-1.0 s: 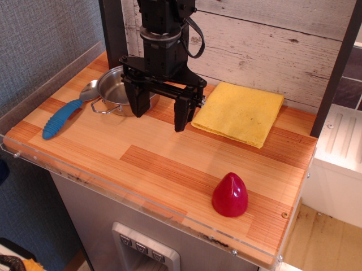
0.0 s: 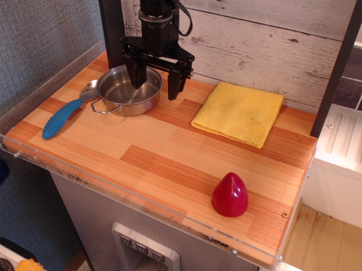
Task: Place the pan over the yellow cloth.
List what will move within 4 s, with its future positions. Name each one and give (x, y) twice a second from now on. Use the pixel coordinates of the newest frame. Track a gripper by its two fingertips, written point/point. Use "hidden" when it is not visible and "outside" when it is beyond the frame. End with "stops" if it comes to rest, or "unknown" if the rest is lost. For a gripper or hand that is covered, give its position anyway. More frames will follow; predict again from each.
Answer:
silver metal pan: (129, 90) (129, 90) (123, 89) (127, 86) (179, 77) (227, 93) (230, 108) stops
black robot gripper: (137, 88)/(172, 100) (139, 100)/(164, 111) (142, 104)/(151, 109) (148, 95)/(156, 99) (204, 90)/(212, 93) (250, 110)/(260, 113) (249, 128)/(259, 132) (202, 104)/(228, 112) (154, 81)/(197, 93)

